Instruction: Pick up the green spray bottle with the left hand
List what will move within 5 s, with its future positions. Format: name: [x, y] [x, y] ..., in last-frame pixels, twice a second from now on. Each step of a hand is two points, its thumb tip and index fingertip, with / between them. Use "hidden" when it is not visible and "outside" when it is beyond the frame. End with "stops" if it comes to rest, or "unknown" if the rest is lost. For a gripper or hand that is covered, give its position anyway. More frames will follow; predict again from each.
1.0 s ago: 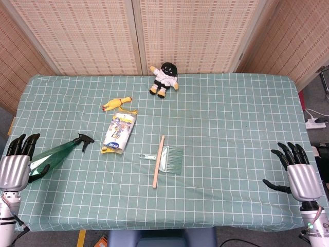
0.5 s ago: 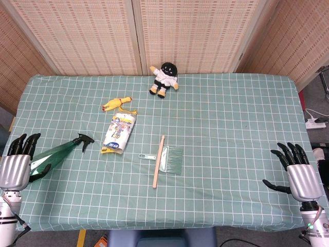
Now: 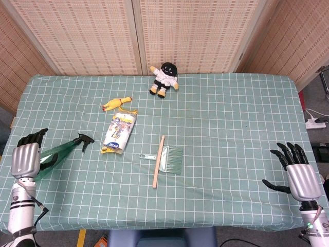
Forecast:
green spray bottle: [49, 161] [49, 161] [49, 161] [49, 161] [49, 161] [49, 161] [49, 161] [50, 160] [53, 142] [53, 110] [59, 118]
left robot hand: [57, 154]/[48, 129] [75, 146]/[66, 123] [69, 142]/[59, 123] [70, 148]/[58, 128] [71, 151]/[58, 131] [72, 152]/[60, 132] [71, 153]/[58, 134] [71, 149]/[58, 131] [67, 133]/[56, 117] [54, 107]/[39, 97] [57, 113]/[44, 102]

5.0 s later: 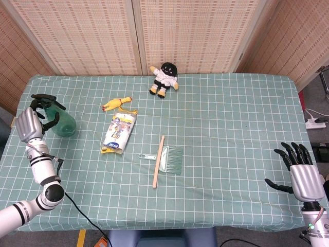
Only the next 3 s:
green spray bottle: [59, 118] [67, 115] [67, 118] [68, 122] [67, 123] stops
left robot hand: [57, 113]/[44, 102] [64, 109]/[50, 100] [63, 112]/[50, 103] [65, 115]/[50, 103] [64, 117]/[44, 98] [65, 121]/[40, 98] [46, 134]/[22, 110]

